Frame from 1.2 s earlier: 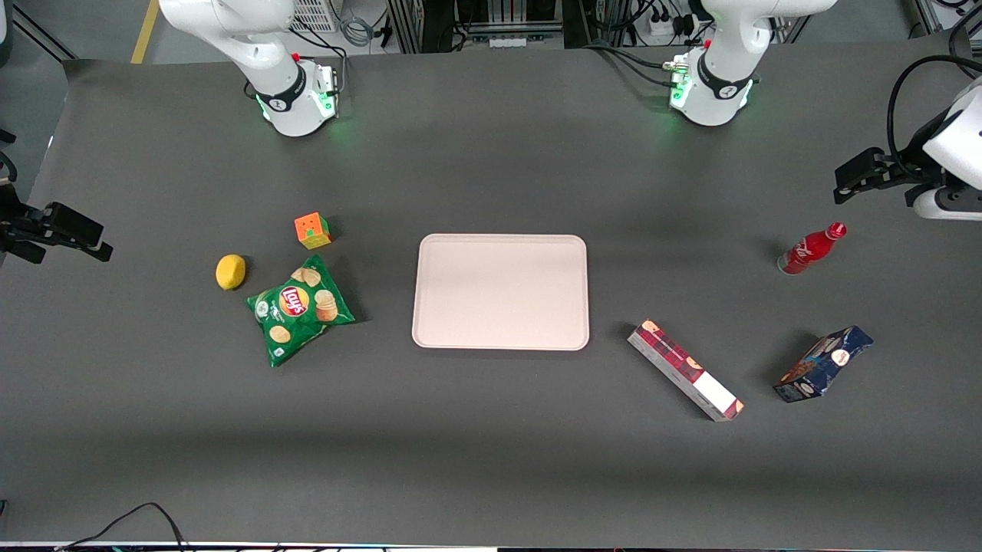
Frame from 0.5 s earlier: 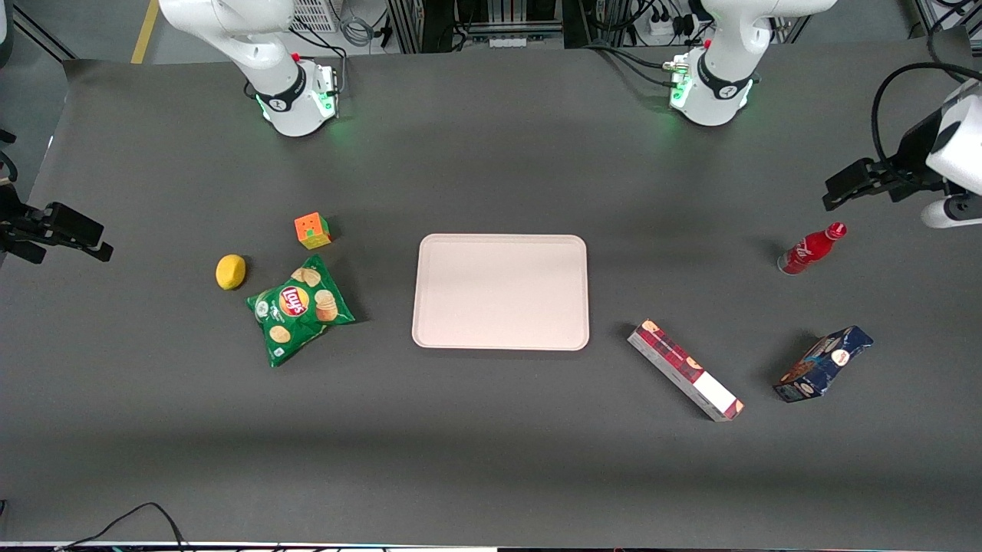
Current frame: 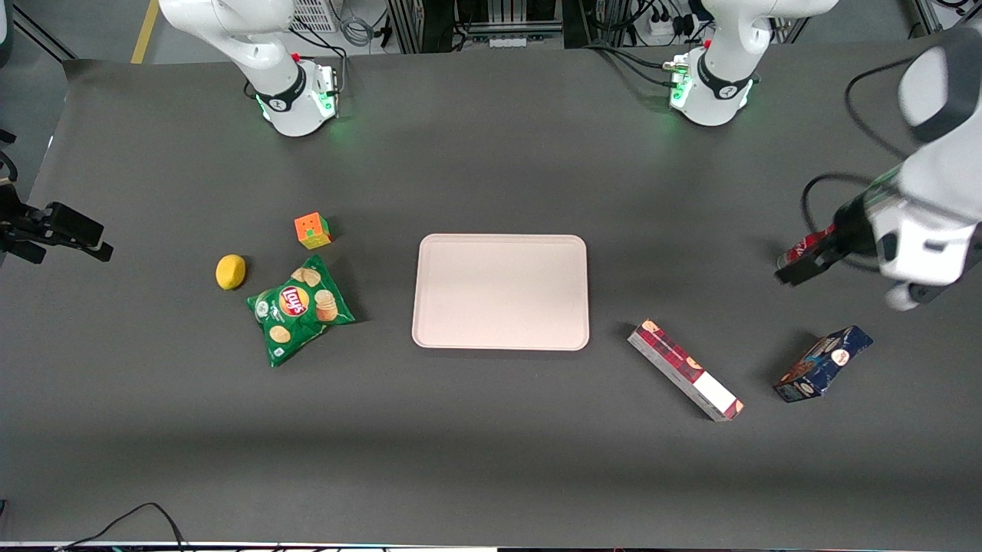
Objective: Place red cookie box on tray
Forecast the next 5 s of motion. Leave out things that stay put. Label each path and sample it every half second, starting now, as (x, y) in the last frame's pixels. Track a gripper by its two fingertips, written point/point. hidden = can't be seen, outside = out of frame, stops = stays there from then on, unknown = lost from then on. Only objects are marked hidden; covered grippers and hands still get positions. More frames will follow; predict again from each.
red cookie box: (684, 371) (684, 371) (684, 371) (684, 371) (685, 373) (692, 372) (677, 349) (644, 312) (596, 294) (570, 291) (567, 290)
gripper: (781, 277)/(821, 246) (715, 344)/(745, 309) (690, 369)/(718, 337) (679, 382)/(704, 351) (679, 383)/(692, 367) (686, 383)/(695, 372) (697, 370)/(710, 362) (663, 327)/(680, 324) (573, 291)/(590, 291) (556, 297)/(570, 297) (559, 294)/(572, 293)

